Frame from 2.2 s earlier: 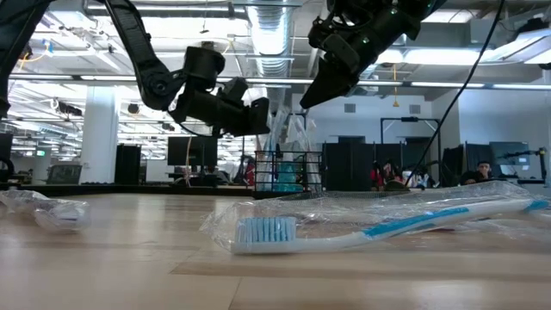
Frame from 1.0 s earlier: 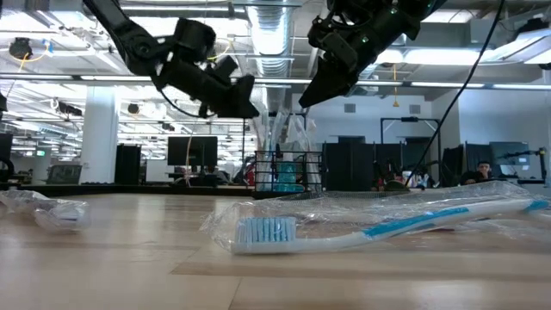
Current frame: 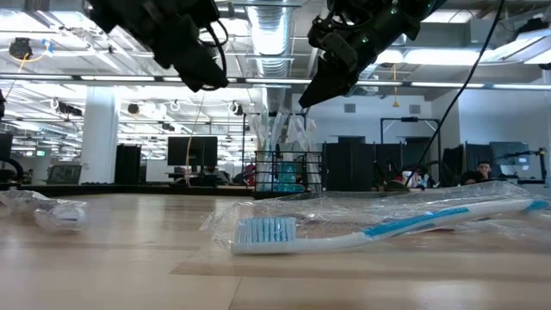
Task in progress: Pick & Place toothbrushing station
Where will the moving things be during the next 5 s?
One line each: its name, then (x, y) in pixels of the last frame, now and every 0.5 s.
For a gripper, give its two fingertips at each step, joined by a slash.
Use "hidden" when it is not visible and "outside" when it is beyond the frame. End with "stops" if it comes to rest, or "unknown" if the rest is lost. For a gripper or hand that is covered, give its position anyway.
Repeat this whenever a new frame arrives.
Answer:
wrapped purple and white toothbrush: (40, 209) (40, 209) (40, 209) (40, 209) (40, 209) (40, 209) (40, 209) (40, 209) (40, 210) (45, 211) (95, 205)
robot's left gripper: (225, 83)/(220, 77) (184, 50)/(171, 40) (170, 59)/(153, 53) (145, 115)/(129, 114) (112, 139)/(95, 138) (63, 177)/(43, 176) (58, 181)/(37, 180) (35, 180)/(10, 179) (25, 199)/outside (30, 210)/(23, 210) (63, 205)/(61, 206)

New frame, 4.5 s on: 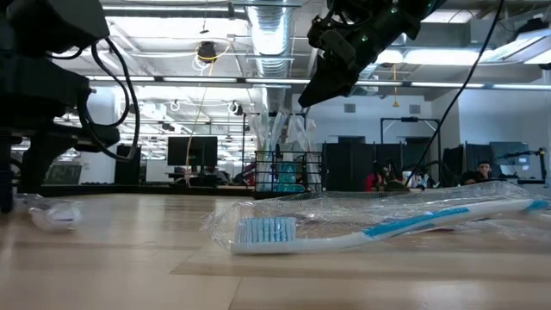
wrapped purple and white toothbrush: (41, 211) (92, 205) (175, 172) (224, 123) (254, 72) (251, 24) (249, 19) (246, 15) stops
robot's left gripper: (31, 210)/(19, 210) (59, 206)/(57, 206) (135, 184)/(134, 185) (196, 149)/(196, 149) (228, 105)/(228, 105) (246, 45)/(247, 45) (248, 20)/(248, 20) stops
robot's right gripper: (300, 103)/(301, 105) (300, 103)/(301, 105) (299, 102)/(301, 104) (299, 101)/(300, 104) (298, 101)/(300, 103) (282, 73)/(282, 77) (272, 5)/(272, 9) outside outside outside outside

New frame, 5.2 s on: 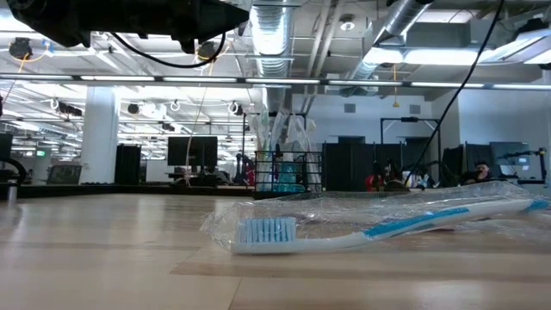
wrapped purple and white toothbrush: (244, 12) (244, 12) (244, 13) (244, 15) (244, 17) (251, 24) (269, 39) (294, 63) (306, 86) (311, 103) (312, 122)
robot's right gripper: outside outside outside outside outside outside outside (281, 39)/(281, 39) (302, 64)/(302, 64) (316, 81)/(316, 81) (311, 106)/(311, 106)

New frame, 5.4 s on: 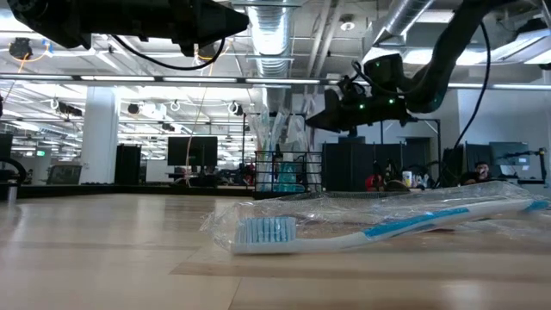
wrapped purple and white toothbrush: (310, 139) (309, 148) (310, 153) stops
robot's right gripper: (308, 122)/(308, 122) (307, 134)/(307, 134) (305, 142)/(305, 142) (305, 145)/(306, 146) (303, 144)/(306, 146) (307, 133)/(311, 136) (313, 132)/(317, 136) (323, 128)/(326, 132) (347, 131)/(346, 137) (372, 126)/(366, 135) (410, 112)/(397, 125)

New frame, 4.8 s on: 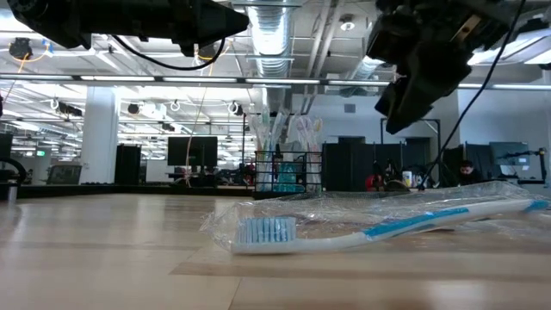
wrapped blue and white toothbrush: (383, 222) (383, 222) (383, 222) (387, 222) (390, 221) (392, 216) (382, 193) (344, 143) (284, 74) (271, 21) (312, 12)
robot's right gripper: (400, 119)/(390, 131) (439, 100)/(416, 119) (480, 165)/(446, 180) (501, 205)/(466, 215) (512, 215)/(479, 222) (503, 221)/(496, 222) (493, 218)/(489, 218) (454, 170)/(451, 171) (379, 109)/(377, 109) (296, 36)/(294, 37) outside

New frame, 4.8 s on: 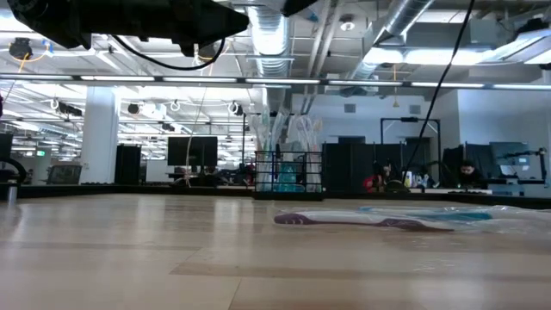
wrapped blue and white toothbrush: (308, 14) (317, 10) (326, 6) (319, 8) (304, 11) (296, 11) (293, 8) (293, 8) (294, 9) (292, 10) (287, 15)
robot's left gripper: (247, 25)/(248, 21) (247, 22)/(249, 18) outside outside outside outside outside outside outside outside outside
robot's right gripper: (286, 14)/(285, 14) outside (320, 0)/(319, 1) (305, 0)/(305, 1) outside (281, 3)/(281, 3) outside outside outside/(279, 0) (280, 3)/(280, 4) (287, 21)/(285, 25)

